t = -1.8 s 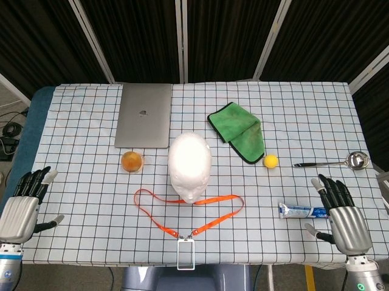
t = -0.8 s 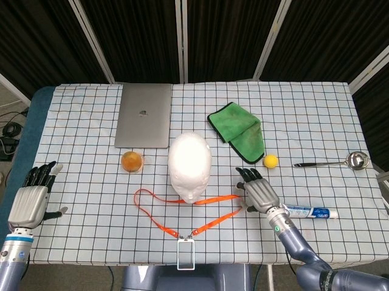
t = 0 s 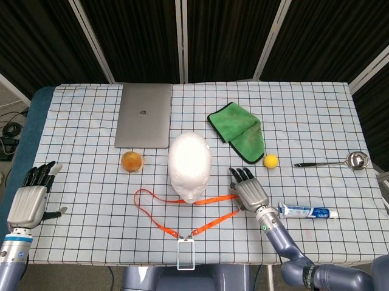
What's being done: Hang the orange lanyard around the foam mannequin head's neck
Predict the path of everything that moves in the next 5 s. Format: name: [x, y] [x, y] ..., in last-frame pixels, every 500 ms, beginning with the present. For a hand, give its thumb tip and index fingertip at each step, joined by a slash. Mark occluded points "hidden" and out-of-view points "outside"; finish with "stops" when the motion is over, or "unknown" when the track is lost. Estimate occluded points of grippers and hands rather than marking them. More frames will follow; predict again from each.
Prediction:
orange lanyard with badge holder: [189, 224] [189, 226] [189, 226] [190, 227] [190, 227] [190, 228] [191, 228] [190, 230] [187, 227] [184, 215] [185, 187]
left robot hand: [66, 208]/[61, 165] [67, 209]/[61, 165] [88, 202]/[89, 171] [125, 196]/[132, 177] [146, 193]/[151, 184] [150, 194]/[154, 189] [151, 195]/[153, 191] [150, 198]/[153, 195] [144, 196]/[147, 192] [134, 187]/[137, 183] [129, 171]/[131, 167]
right robot hand: [238, 205]/[232, 191] [238, 204]/[233, 196] [239, 205]/[235, 199] [240, 207]/[236, 202] [240, 209]/[237, 204] [241, 210]/[238, 205] [240, 211]/[237, 207] [238, 216]/[235, 212] [234, 210]/[232, 206] [232, 194]/[231, 190] [237, 172]/[236, 168]

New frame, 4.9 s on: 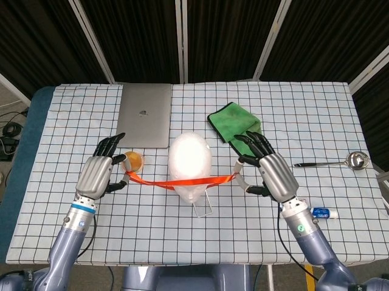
orange lanyard with badge holder: [184, 189] [186, 181] [188, 169] [189, 161] [190, 169] [190, 172] [190, 172] [190, 172] [190, 172] [190, 173] [190, 181]
left robot hand: [128, 175]/[129, 171] [135, 156]/[137, 152] [134, 145]/[136, 141] [142, 143]/[142, 127] [145, 146]/[139, 106] [124, 153]/[116, 109] [88, 182]/[81, 136] [76, 206]/[71, 161] stops
right robot hand: [236, 176]/[236, 172] [238, 158]/[238, 153] [237, 140]/[237, 136] [233, 128]/[234, 124] [231, 131]/[241, 97] [263, 137]/[263, 104] [294, 180]/[280, 152] [259, 215]/[238, 194] [225, 219]/[206, 203] [215, 224]/[201, 210] [217, 238]/[203, 226]

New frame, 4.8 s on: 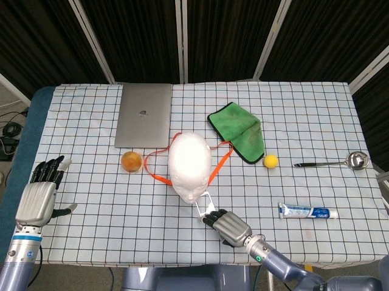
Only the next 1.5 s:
orange lanyard with badge holder: [190, 175] [190, 190] [191, 195] [191, 196]
right robot hand: [216, 231]/[202, 218] [220, 250]/[205, 238] [222, 261]/[205, 250] [248, 242]/[222, 223]

